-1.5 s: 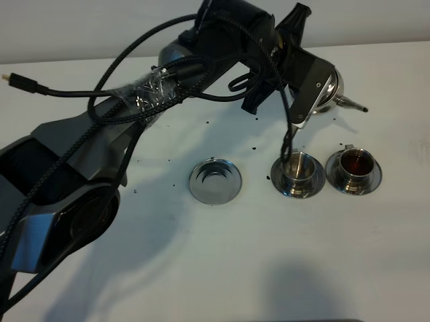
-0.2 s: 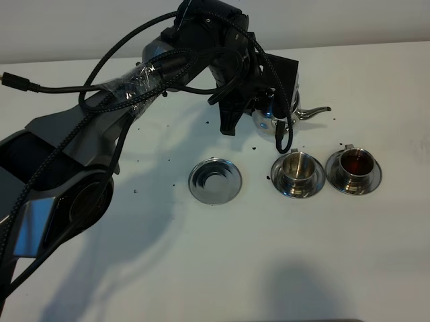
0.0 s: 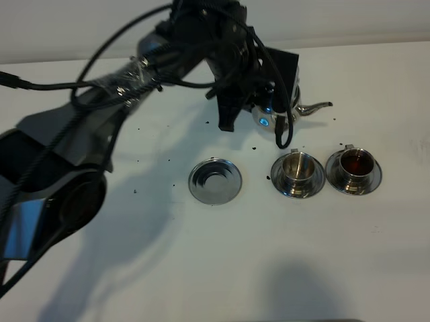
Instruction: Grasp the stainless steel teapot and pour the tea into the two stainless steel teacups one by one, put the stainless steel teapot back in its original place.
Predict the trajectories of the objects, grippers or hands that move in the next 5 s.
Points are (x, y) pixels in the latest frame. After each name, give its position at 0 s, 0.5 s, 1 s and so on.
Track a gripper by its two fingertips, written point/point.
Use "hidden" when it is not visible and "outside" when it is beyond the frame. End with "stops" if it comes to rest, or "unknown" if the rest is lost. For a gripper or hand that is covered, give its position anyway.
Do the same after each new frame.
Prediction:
stainless steel teapot: (276, 107) (256, 115) (237, 123) (223, 128) (235, 126) (246, 123) (252, 116) (262, 113) (267, 109) (273, 106) (277, 102)
black robot gripper: (246, 100)/(245, 107) (226, 107)/(225, 113) (205, 113)/(204, 120) (192, 118)/(191, 124) (205, 113)/(203, 119) (217, 107)/(214, 113) (226, 97)/(222, 103) (242, 90)/(237, 95) (250, 85)/(245, 89) (259, 80)/(254, 83) (267, 75)/(261, 78)

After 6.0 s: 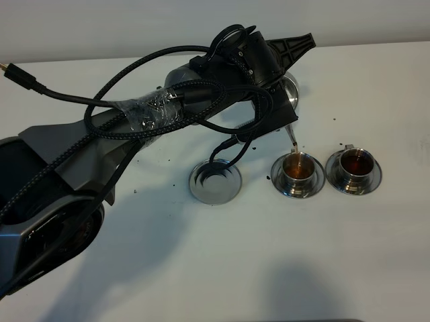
stainless steel teapot: (276, 96) (280, 93) (282, 91) (285, 89) (285, 92) (286, 94) (284, 98) (273, 113) (262, 128) (257, 148) (266, 152)
black robot gripper: (267, 69)/(261, 72) (273, 67)/(267, 69) (276, 65)/(270, 67) (279, 63)/(273, 64) (279, 65)/(272, 66) (278, 66)/(272, 69) (274, 71)/(268, 74) (254, 91)/(249, 96) (233, 112)/(230, 118) (224, 143)/(224, 149) (232, 154)/(235, 160)

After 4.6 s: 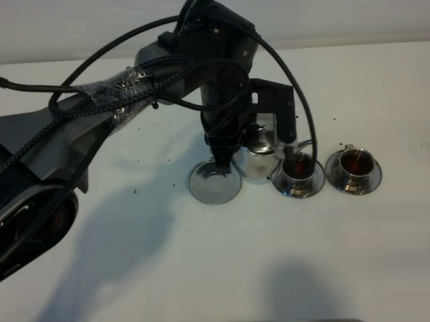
stainless steel teapot: (257, 152) (268, 152) (267, 125) (240, 139) (214, 152) (213, 157) (212, 161) (212, 164) (213, 167) stops
black robot gripper: (224, 148)/(225, 154) (234, 155)/(238, 161) (236, 142)/(241, 146) (213, 161)/(219, 165) (190, 180)/(197, 184) (191, 186)/(197, 190) (190, 190)/(197, 193) (190, 192)/(197, 195) (184, 192)/(200, 199) (163, 195)/(189, 209) (105, 248)/(134, 264)

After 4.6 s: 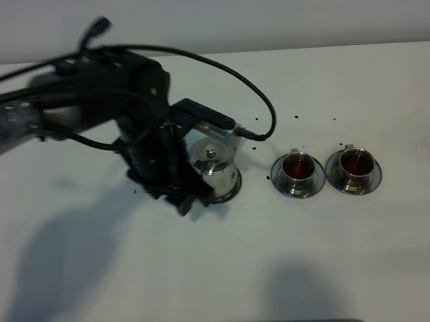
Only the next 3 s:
black robot gripper: (156, 197)/(184, 213) (89, 266)/(118, 282) outside outside outside outside outside

